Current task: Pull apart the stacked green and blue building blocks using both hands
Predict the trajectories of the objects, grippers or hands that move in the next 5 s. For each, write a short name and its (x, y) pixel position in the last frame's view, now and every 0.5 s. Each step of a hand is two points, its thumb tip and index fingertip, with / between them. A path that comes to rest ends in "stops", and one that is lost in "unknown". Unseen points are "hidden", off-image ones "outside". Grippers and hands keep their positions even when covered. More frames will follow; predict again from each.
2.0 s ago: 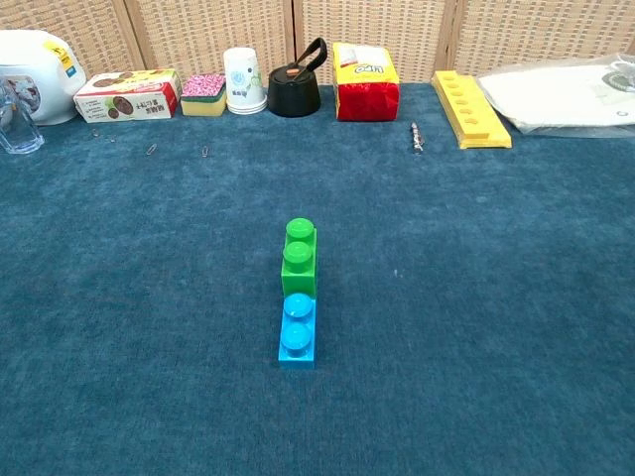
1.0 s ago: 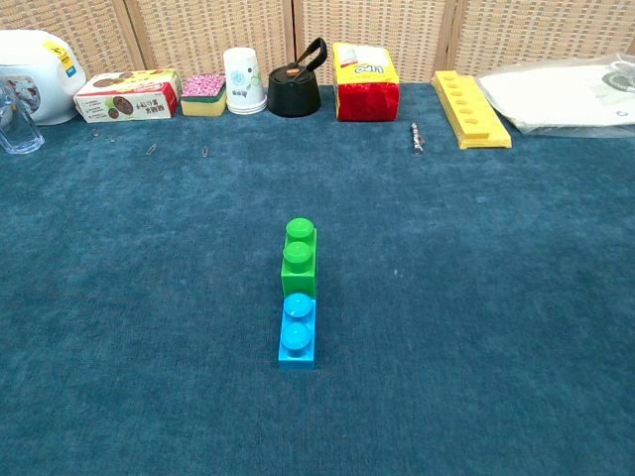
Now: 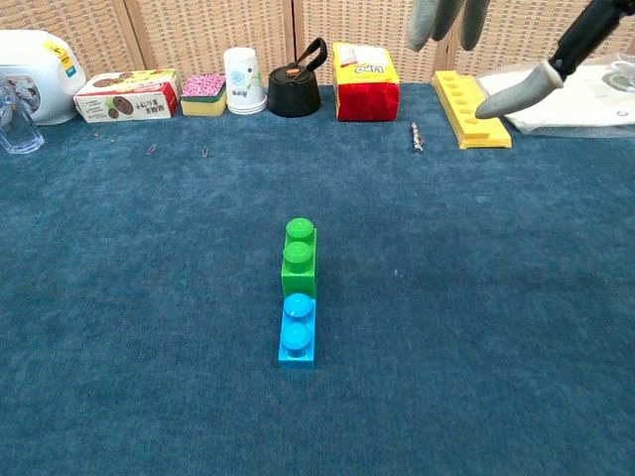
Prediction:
green building block: (300, 259) (300, 259) (300, 259) (300, 259) (300, 259) (300, 259) (309, 262) (318, 220) (389, 128) (442, 74) (430, 37)
blue building block: (298, 311) (298, 311) (298, 311) (298, 311) (298, 311) (298, 311) (303, 312) (286, 256) (329, 142) (377, 59) (370, 14)
right robot hand: (477, 114)/(414, 49) (418, 168)/(343, 114) (373, 223)/(289, 186) (351, 246)/(266, 220) (343, 265)/(259, 243) (342, 278)/(262, 258) (326, 289)/(289, 267) (320, 249)/(299, 211) (367, 148)/(365, 104) (414, 65)/(427, 33) (409, 7)/(419, 0)

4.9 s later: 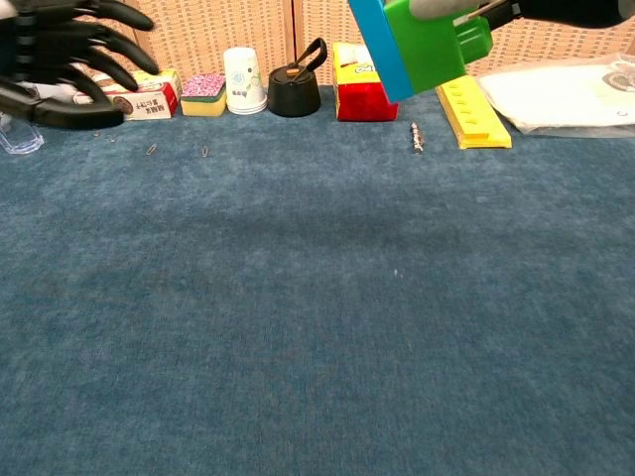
green building block: (435, 40) (413, 28) (395, 28) (390, 28) (405, 18) (409, 4) (422, 4) (444, 74) (458, 183) (459, 230) (469, 228)
blue building block: (375, 18) (352, 0) (337, 0) (331, 0) (341, 4) (339, 0) (283, 0) (180, 0) (86, 33) (65, 77) (105, 129)
left robot hand: (122, 117)/(153, 26) (234, 65)/(252, 50) (289, 43)/(312, 41) (334, 27)/(342, 15) (347, 28)/(349, 10) (336, 4)/(335, 0) (273, 1)/(277, 0) (167, 2)/(170, 0) (59, 58)/(62, 31) (27, 109)/(50, 69) (71, 147)/(93, 112)
right robot hand: (412, 9)/(422, 0) (399, 0)/(409, 0) (383, 0)/(393, 0) (378, 0)/(388, 0) (387, 0)/(397, 0) (395, 0)/(405, 0) (406, 0)/(416, 0) (420, 70)/(430, 45) (446, 200)/(439, 160) (473, 259)/(427, 214) (500, 211)/(435, 144)

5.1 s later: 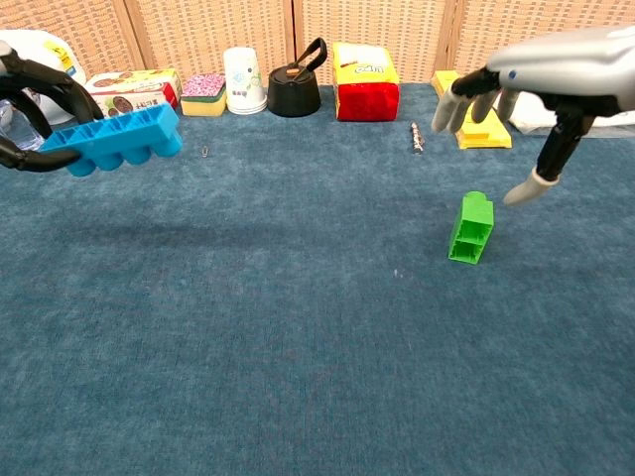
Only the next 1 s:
blue building block: (113, 139) (135, 211) (118, 236)
left robot hand: (79, 155)/(102, 121) (113, 218)/(116, 188) (96, 211)/(125, 142)
right robot hand: (505, 201)/(437, 130) (521, 165)/(458, 83) (539, 145)/(489, 67)

